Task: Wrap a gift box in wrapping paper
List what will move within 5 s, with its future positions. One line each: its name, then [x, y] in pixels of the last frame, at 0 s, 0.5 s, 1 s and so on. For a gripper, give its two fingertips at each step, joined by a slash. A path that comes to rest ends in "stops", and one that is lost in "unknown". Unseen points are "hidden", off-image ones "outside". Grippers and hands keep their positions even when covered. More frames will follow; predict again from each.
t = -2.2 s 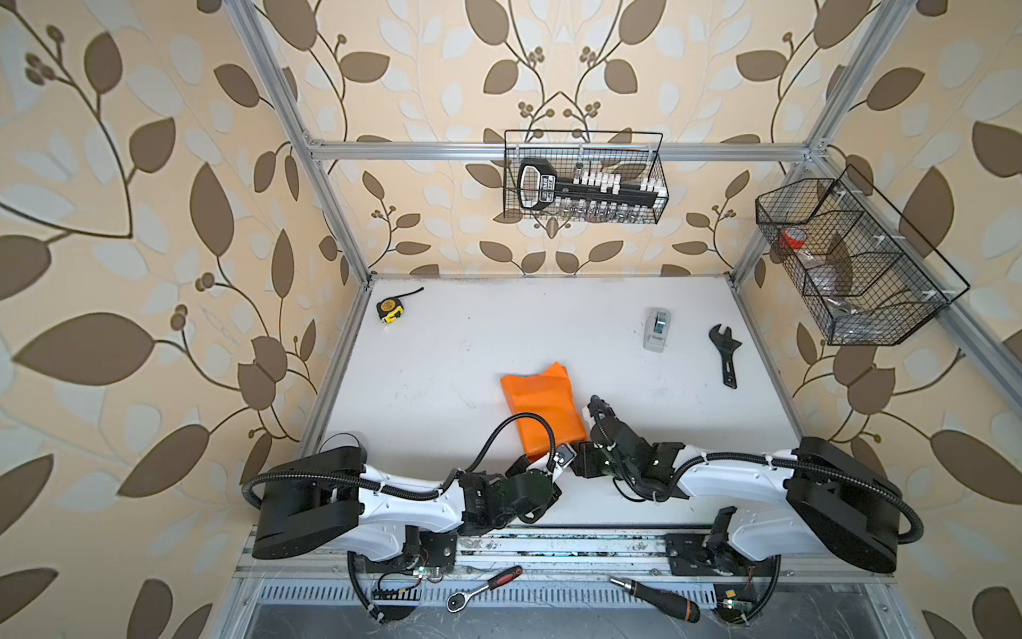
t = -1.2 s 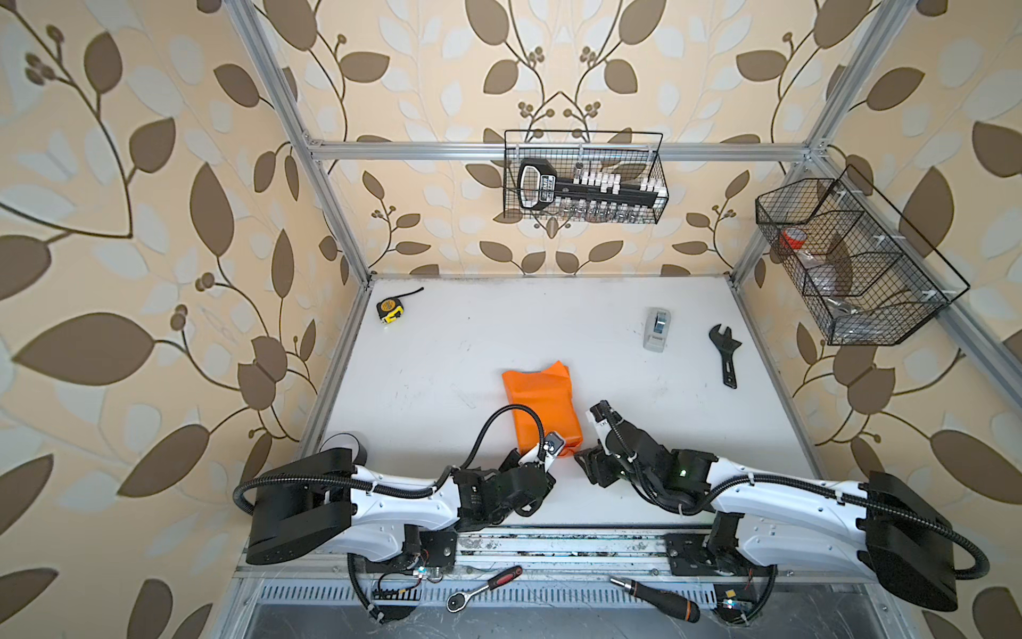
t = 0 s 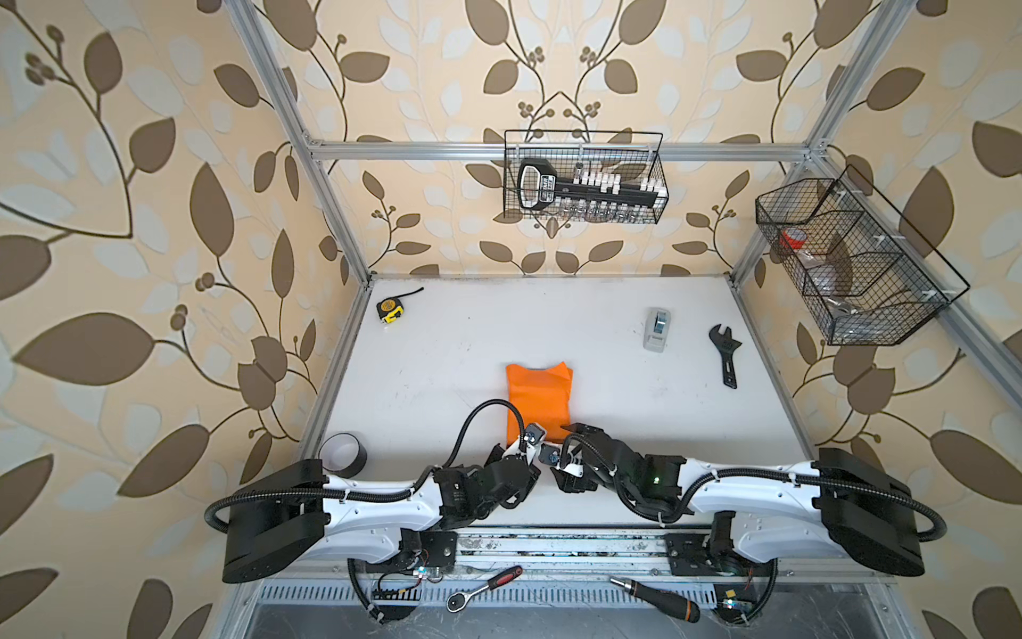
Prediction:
robot's left gripper: [533, 451]/[534, 452] [529, 450]/[530, 451] [523, 451]/[524, 452] [519, 449]/[520, 450] [512, 443]/[522, 449] [487, 427]/[522, 443] [480, 446]/[521, 461] [464, 468]/[505, 475] [465, 455]/[506, 458] [469, 446]/[509, 446] [474, 450]/[514, 451]
robot's right gripper: [552, 467]/[562, 429] [548, 461]/[557, 423] [545, 460]/[553, 425] [539, 459]/[548, 423] [532, 450]/[540, 422] [532, 444]/[541, 419] stops

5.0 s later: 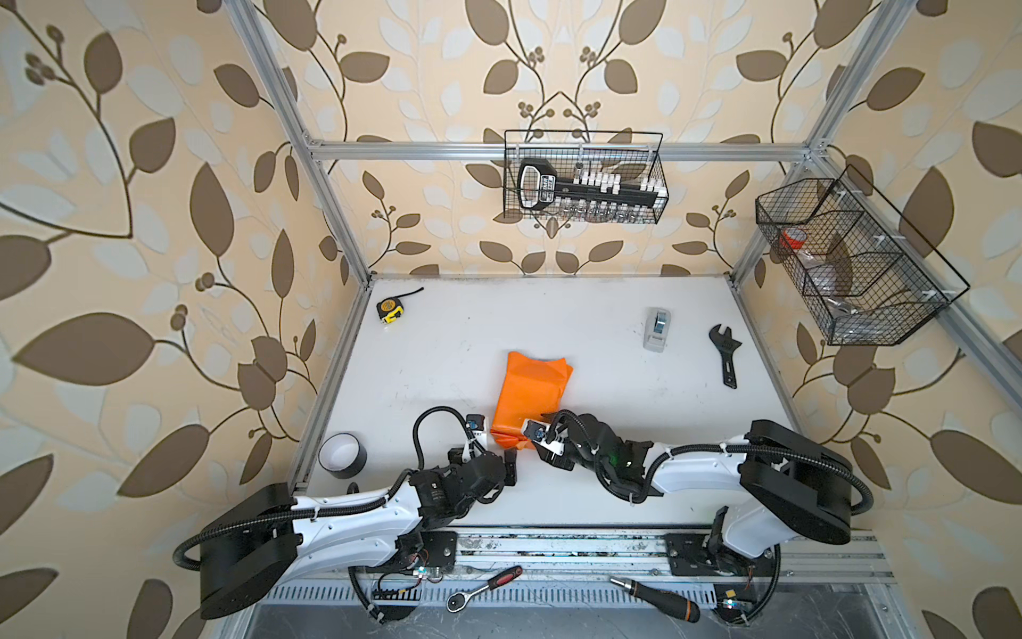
robot's right gripper: [533, 441]/[542, 417] [533, 440]/[542, 417] [533, 441]/[542, 417] [533, 441]/[542, 417] [536, 440]/[546, 413] [591, 353]/[606, 346] [663, 330]/[678, 337] [662, 331]/[670, 337] [658, 330]/[665, 336] stops

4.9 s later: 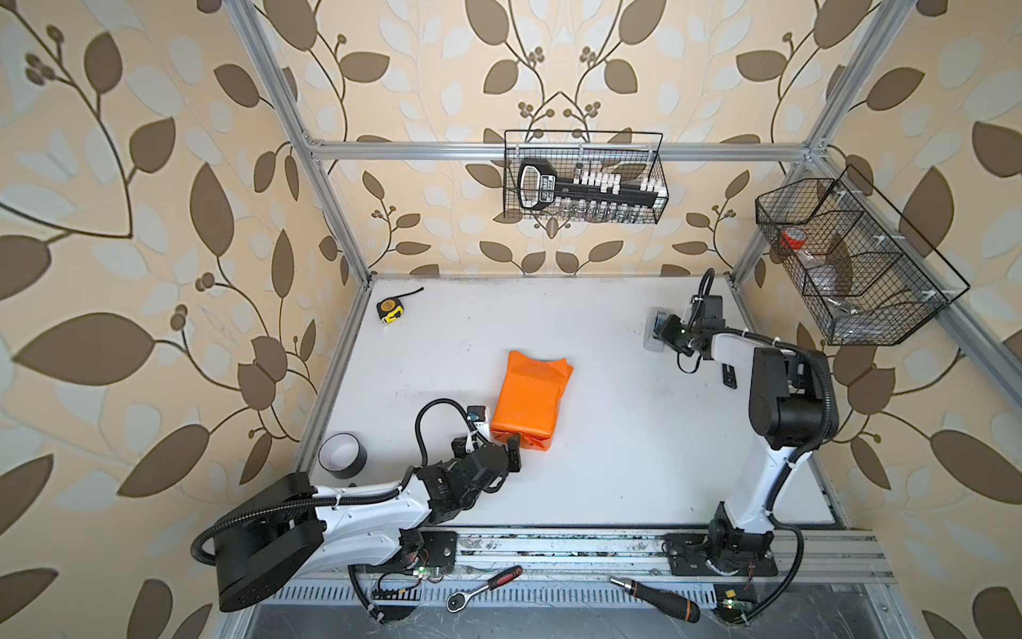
robot's right gripper: [656, 329]/[663, 334] [656, 327]/[660, 330] [658, 330]/[658, 330] [655, 326]/[655, 327] [655, 324]/[656, 324] [654, 337]/[654, 338] [653, 347]/[654, 347] [654, 350]/[654, 351] [655, 350]/[655, 350] [658, 351]/[658, 352] [680, 353]/[680, 354]

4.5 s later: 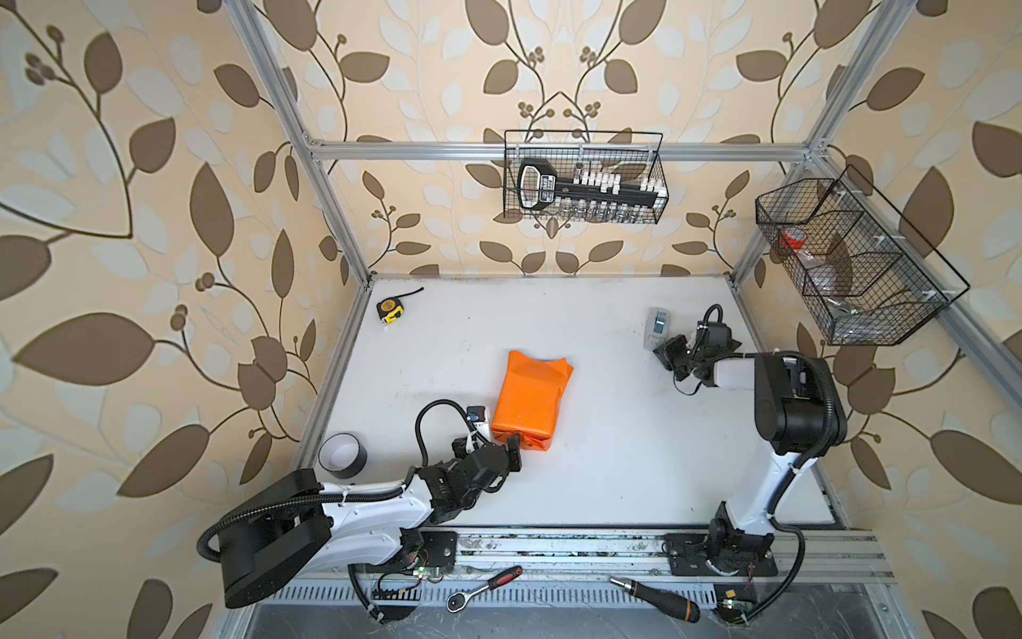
robot's right gripper: [658, 351]/[658, 352] [680, 353]/[680, 354] [649, 356]/[649, 357] [584, 404]/[585, 405] [558, 424]/[564, 429] [547, 410]/[556, 419] [547, 418]/[547, 414] [560, 433]/[554, 421] [558, 434]/[558, 434] [594, 371]/[608, 361] [654, 328]/[670, 336]

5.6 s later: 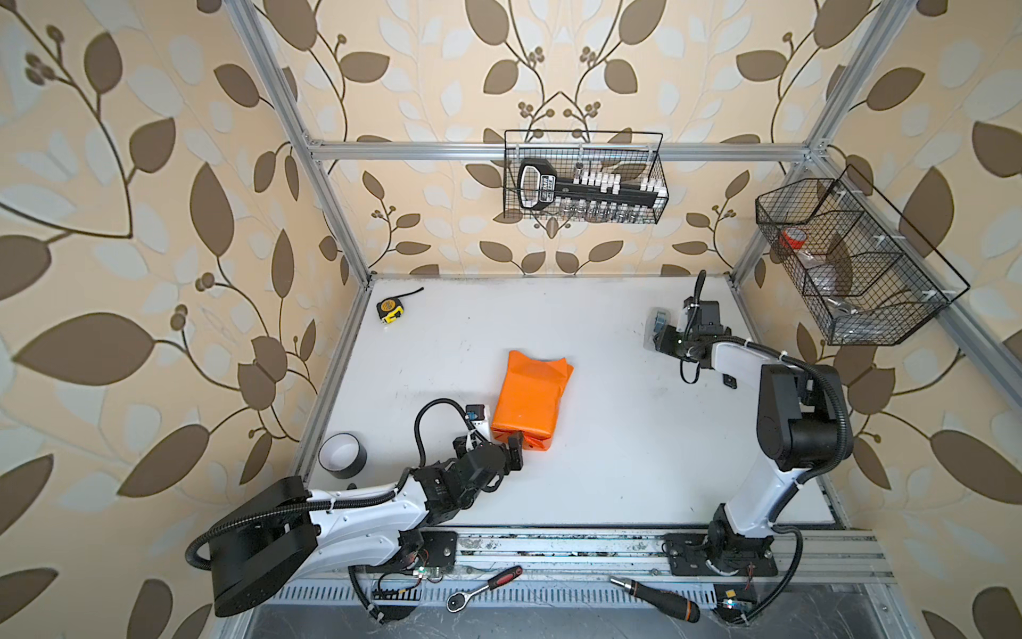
robot's right gripper: [656, 338]/[670, 343] [655, 330]/[667, 335] [650, 326]/[660, 330] [655, 327]/[660, 330] [654, 327]/[659, 331] [650, 329]/[654, 332] [652, 331]/[653, 331] [650, 323]/[651, 324] [648, 313]/[648, 314] [649, 337]/[649, 337] [649, 355]/[649, 356]

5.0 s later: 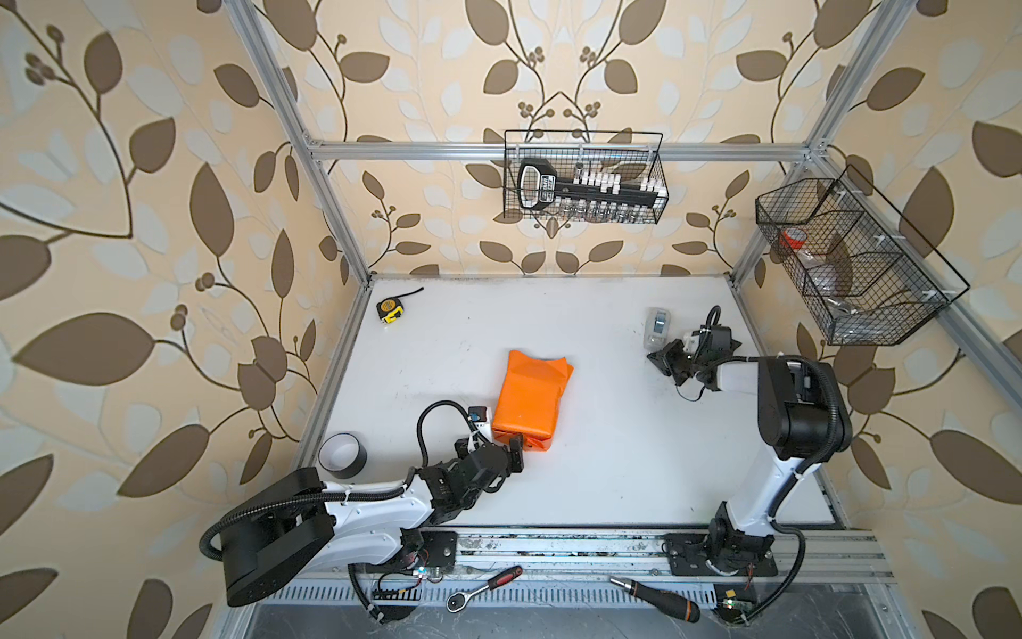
piece of clear tape: [650, 351] [663, 355] [655, 368] [615, 374] [573, 397] [548, 409] [524, 420] stops
robot's right gripper: [649, 355]/[649, 356] [666, 358]/[666, 359] [660, 377]/[661, 378] [611, 377]/[612, 378] [575, 406]/[575, 407] [545, 423]/[547, 426] [525, 421]/[527, 426] [521, 420]/[524, 427] [522, 426]/[529, 437] stops

